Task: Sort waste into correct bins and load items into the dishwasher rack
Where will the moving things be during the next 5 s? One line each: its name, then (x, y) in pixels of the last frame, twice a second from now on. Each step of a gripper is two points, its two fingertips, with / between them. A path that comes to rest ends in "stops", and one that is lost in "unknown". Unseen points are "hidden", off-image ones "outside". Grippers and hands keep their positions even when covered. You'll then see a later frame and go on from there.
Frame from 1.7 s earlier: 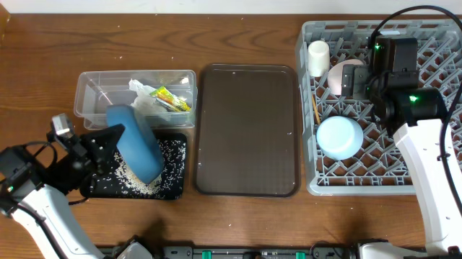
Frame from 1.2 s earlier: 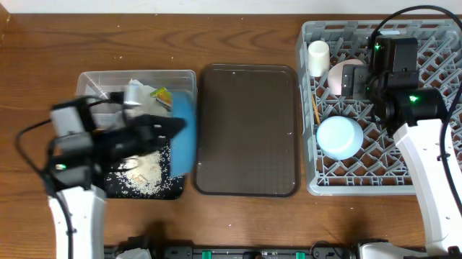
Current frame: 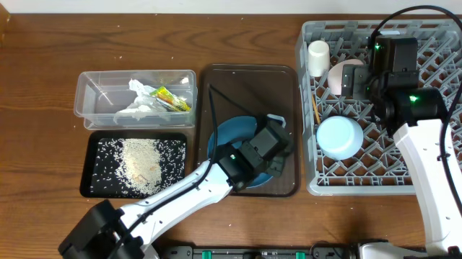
dark blue bowl: (244, 151) (245, 151) (245, 151) (245, 151) (245, 151) (246, 150) (246, 150) (246, 150) (246, 150) (236, 135) (280, 115)
robot's left gripper: (278, 145)/(293, 150) (210, 103)/(228, 102) (71, 144)/(98, 120) stops
robot's right gripper: (352, 73)/(395, 73) (352, 73)/(395, 73) (352, 73)/(395, 73) (321, 76)/(358, 78) (234, 142)/(252, 135) (211, 188)/(219, 179) (221, 188)/(222, 186) (211, 184)/(218, 175) (221, 187)/(226, 181) (212, 168)/(212, 168) (305, 85)/(305, 85)

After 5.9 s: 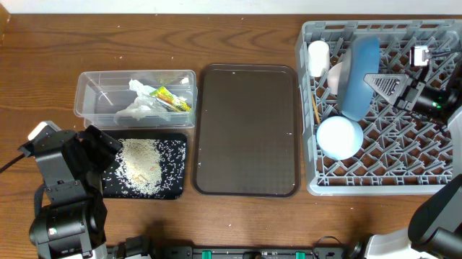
dark blue bowl: (359, 78) (386, 88) (400, 101) (402, 108) (399, 115) stops
robot's right gripper: (367, 77)/(367, 77) (391, 90)/(391, 90) (408, 105)/(403, 114) (422, 114)/(413, 133) (428, 120)/(430, 141) (377, 112)/(413, 125) (342, 114)/(382, 115) (343, 115)/(383, 116) (355, 115)/(399, 116) (377, 142)/(428, 144) (359, 137)/(403, 138)

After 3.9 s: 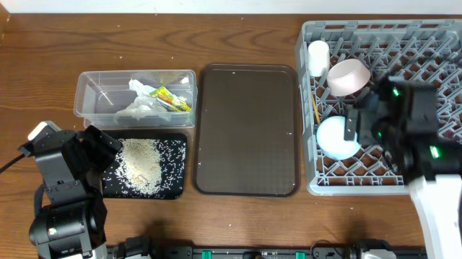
robot's left gripper: (68, 146)/(98, 118) (68, 146)/(98, 118) (68, 146)/(98, 118) (68, 146)/(98, 118) (68, 146)/(98, 118) (68, 146)/(98, 118) (68, 146)/(98, 118) (73, 155)/(103, 128) (96, 180)/(127, 161) (107, 143)/(135, 135) (117, 141)/(146, 135)
robot's right gripper: (348, 117)/(390, 118) (380, 136)/(432, 139) (361, 136)/(407, 137) (351, 143)/(391, 147) stops

